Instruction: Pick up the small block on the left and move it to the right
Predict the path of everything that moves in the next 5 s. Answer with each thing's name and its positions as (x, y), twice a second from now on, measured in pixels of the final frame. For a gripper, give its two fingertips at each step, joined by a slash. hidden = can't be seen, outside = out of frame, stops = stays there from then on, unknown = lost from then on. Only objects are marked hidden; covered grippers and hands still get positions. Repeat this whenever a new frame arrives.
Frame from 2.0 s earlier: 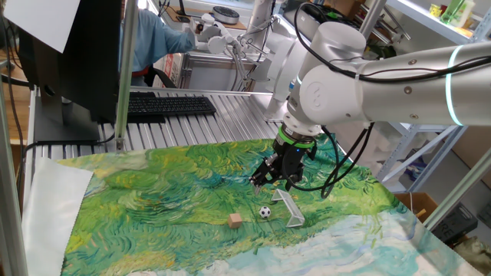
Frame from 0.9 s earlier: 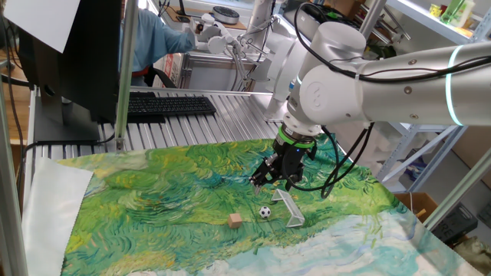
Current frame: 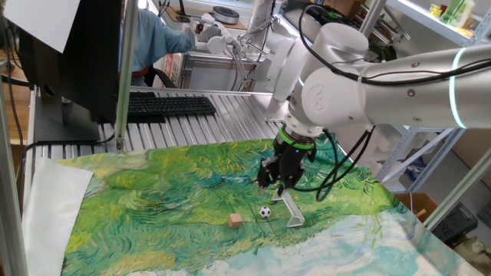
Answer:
gripper: (259, 194)/(279, 194) (266, 195)/(271, 195) (265, 196)/(265, 196) (255, 200)/(255, 200) (253, 201)/(253, 201) (250, 199)/(250, 199) (249, 197)/(249, 197) (247, 198)/(247, 198) (244, 197)/(244, 197) (241, 203)/(241, 203) (238, 208)/(238, 208)

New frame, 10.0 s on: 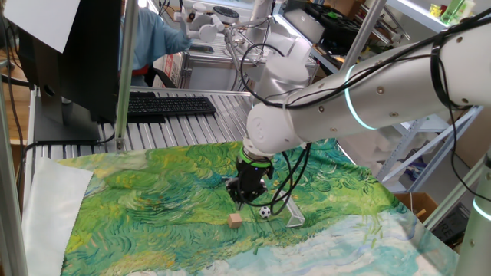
gripper: (237, 209)/(237, 209) (231, 210)/(237, 210) (231, 210)/(240, 210) (231, 214)/(243, 214) (231, 215)/(243, 215) (229, 217)/(241, 217) (227, 218)/(240, 218) (228, 218)/(240, 218) (230, 218)/(239, 218) stops

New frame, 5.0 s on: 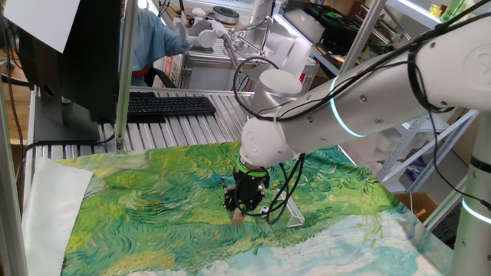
small wooden block: (237, 218) (234, 217) (229, 219) (218, 224) (213, 227) (210, 230) stops
gripper: (232, 216)/(240, 216) (230, 214)/(239, 214) (223, 216)/(232, 216) (213, 221)/(222, 221) (208, 224)/(217, 225) (205, 226)/(214, 227) (205, 227)/(215, 227) (204, 226)/(216, 227) (201, 224)/(221, 226) (208, 219)/(229, 221) (213, 216)/(234, 219)

